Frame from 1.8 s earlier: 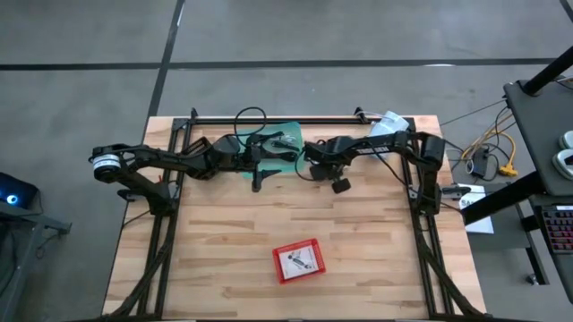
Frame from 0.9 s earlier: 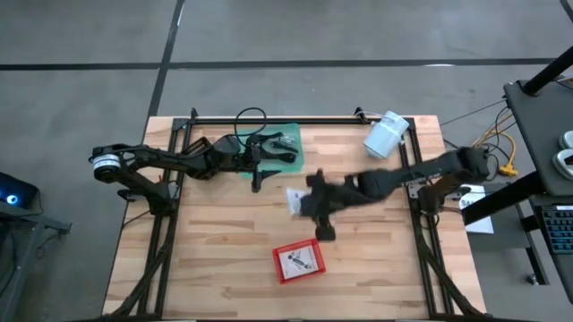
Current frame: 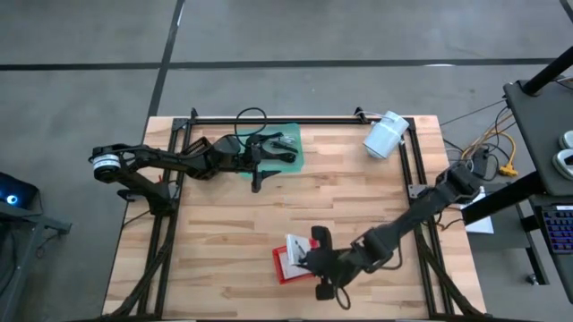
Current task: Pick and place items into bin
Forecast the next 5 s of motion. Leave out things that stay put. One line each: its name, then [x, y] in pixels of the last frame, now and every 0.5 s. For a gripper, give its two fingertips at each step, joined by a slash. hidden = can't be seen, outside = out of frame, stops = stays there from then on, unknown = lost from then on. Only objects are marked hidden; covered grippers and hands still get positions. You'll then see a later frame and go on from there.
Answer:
white instruction booklet: [300, 250] [301, 255] [303, 256] [300, 260] [297, 264] [296, 265] [296, 264] [296, 264] [295, 262] stops
robot's right gripper: [298, 264]/[298, 264] [299, 267]/[299, 267] [303, 269]/[303, 269] [304, 269]/[303, 267] [304, 271]/[303, 264] [306, 274]/[305, 269] [310, 283]/[309, 282] [312, 278]/[312, 278] [309, 266]/[309, 266] [302, 247]/[302, 247] [319, 233]/[319, 233]

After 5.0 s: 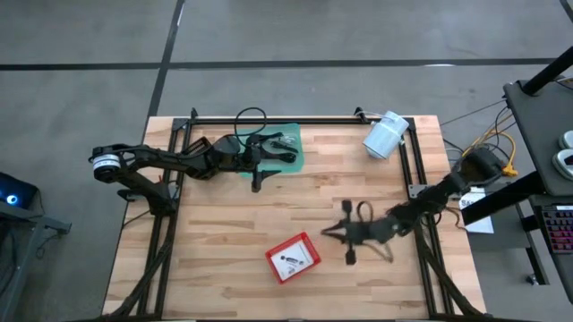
robot's left gripper: [280, 158]/[281, 170] [281, 160]/[282, 172] [274, 159]/[275, 172] [266, 160]/[267, 172] [240, 163]/[241, 176] [240, 178]/[240, 186] [236, 179]/[236, 179] [234, 194]/[234, 194] [228, 199]/[228, 199] stops
robot's right gripper: [319, 233]/[319, 233] [332, 189]/[332, 189] [349, 189]/[349, 189] [357, 186]/[357, 186] [357, 186]/[357, 186] [356, 186]/[356, 186] [356, 186]/[356, 186] [357, 191]/[357, 191] [357, 188]/[357, 188] [358, 189]/[358, 189] [358, 197]/[358, 197]

